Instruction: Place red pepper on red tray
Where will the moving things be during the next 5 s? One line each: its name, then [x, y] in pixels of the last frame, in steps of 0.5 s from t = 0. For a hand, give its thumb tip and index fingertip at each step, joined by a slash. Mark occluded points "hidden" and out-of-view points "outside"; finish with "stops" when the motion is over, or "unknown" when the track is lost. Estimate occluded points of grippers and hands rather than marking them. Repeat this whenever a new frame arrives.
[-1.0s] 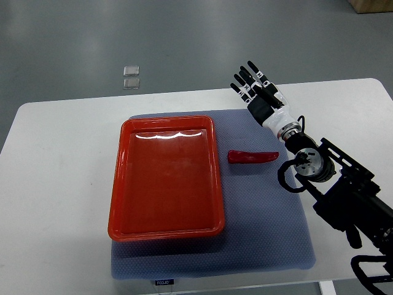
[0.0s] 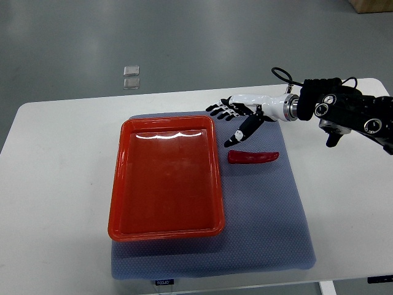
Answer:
red pepper: [252, 157] [252, 157] [252, 157] [252, 157] [254, 154] [252, 139] [220, 129] [179, 143] [175, 159] [174, 171] [174, 171]
black and white robot hand: [225, 145]/[207, 110] [241, 158]/[222, 125] [253, 169]/[232, 137] [254, 170]/[236, 144] [253, 164]/[241, 147] [251, 148]/[242, 133] [221, 138]/[211, 122] [180, 153]/[169, 136] [177, 167]/[165, 152] [187, 171]/[168, 149] [242, 134]/[219, 102]

